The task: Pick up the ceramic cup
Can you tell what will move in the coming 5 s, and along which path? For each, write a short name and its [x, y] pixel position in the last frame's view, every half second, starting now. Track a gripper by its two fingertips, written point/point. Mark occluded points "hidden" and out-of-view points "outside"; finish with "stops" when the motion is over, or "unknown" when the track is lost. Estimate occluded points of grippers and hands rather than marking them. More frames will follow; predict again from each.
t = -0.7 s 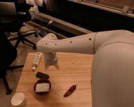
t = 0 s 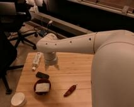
white ceramic cup: [19, 100] [19, 100] [19, 100] [19, 100] [19, 100] [19, 100] [19, 100] [19, 100] [18, 99] [17, 98] [14, 91]
robot's right gripper: [47, 70]/[60, 69] [47, 70]/[60, 69] [47, 70]/[60, 69] [47, 70]/[60, 69] [46, 70]/[59, 69] [25, 78]/[40, 73] [13, 91]/[29, 82] [12, 100]/[27, 88] [14, 102]/[28, 90] [20, 97]/[27, 91] [17, 90]/[19, 89]

